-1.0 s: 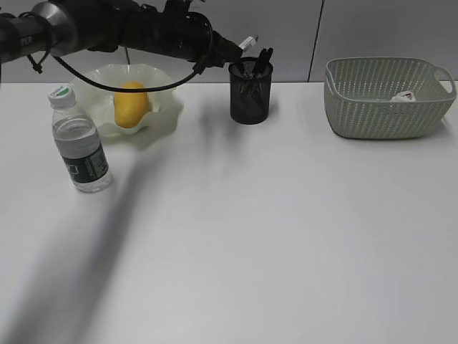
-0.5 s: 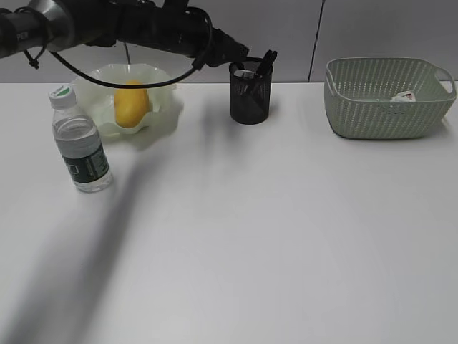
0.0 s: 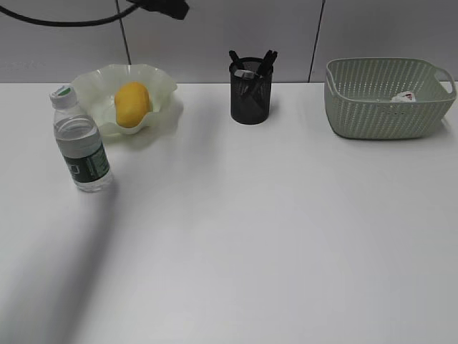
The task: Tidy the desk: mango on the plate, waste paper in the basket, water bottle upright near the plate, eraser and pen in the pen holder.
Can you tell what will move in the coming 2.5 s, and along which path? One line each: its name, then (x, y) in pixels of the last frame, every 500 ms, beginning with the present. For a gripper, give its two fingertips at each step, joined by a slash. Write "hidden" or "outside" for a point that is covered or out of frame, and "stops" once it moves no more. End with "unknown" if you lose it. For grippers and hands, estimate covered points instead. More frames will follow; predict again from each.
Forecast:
robot's left gripper: (170, 9)/(179, 13) (56, 24)/(63, 27) outside stops

